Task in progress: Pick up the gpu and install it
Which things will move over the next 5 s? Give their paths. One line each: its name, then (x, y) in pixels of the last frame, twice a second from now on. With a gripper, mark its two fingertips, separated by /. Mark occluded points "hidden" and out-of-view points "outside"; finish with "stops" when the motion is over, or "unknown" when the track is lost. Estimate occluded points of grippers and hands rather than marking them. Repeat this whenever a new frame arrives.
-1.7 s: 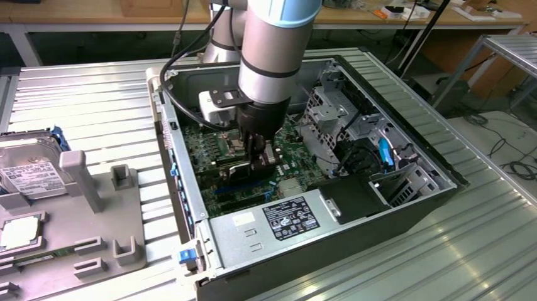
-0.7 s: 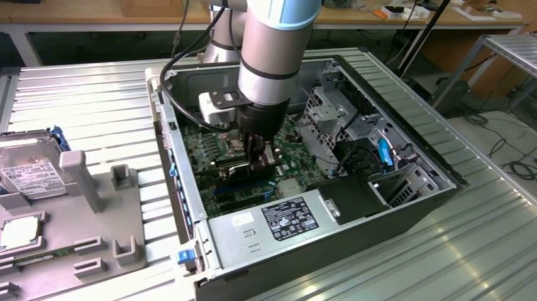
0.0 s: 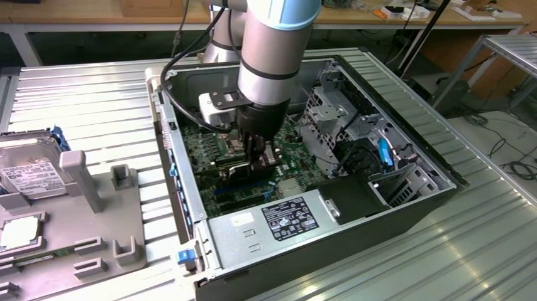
gripper: (247, 165)/(250, 172) (247, 166)/(250, 173) (247, 166)/(250, 173) (247, 166)/(251, 173) (248, 166)/(251, 173) (248, 167)/(251, 173) (248, 167)/(251, 173) (246, 164)/(253, 176) (246, 162)/(253, 177) (246, 162)/(253, 177) (247, 154)/(255, 169)

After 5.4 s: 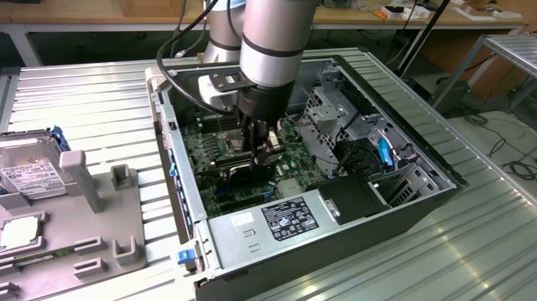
gripper: (248, 150)/(256, 165) (249, 152)/(255, 163) (251, 158)/(252, 158) (251, 157)/(252, 158) (251, 157)/(251, 158) (251, 157)/(251, 157) (241, 159)/(241, 159) (238, 151)/(238, 151) (227, 153)/(227, 153) (217, 155)/(217, 156) (208, 157)/(208, 157)

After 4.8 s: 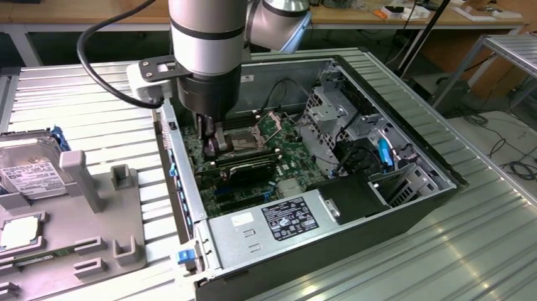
gripper: (211, 156)/(211, 157) (204, 158)/(204, 158) (195, 159)/(195, 159) (192, 159)/(192, 160) (192, 160)/(192, 161) (195, 160)/(195, 160) (192, 160)/(193, 161) stops

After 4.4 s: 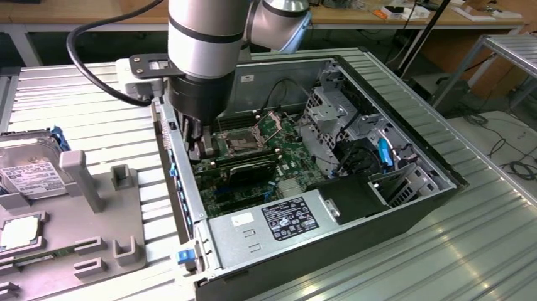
gripper: (192, 162)/(192, 162) (191, 163)/(191, 163) (191, 164)/(191, 165) (192, 166)/(192, 167) (194, 165)/(194, 165) (194, 162)/(194, 162) (196, 161)/(196, 161) (202, 157)/(203, 158) (198, 155)/(198, 156) stops

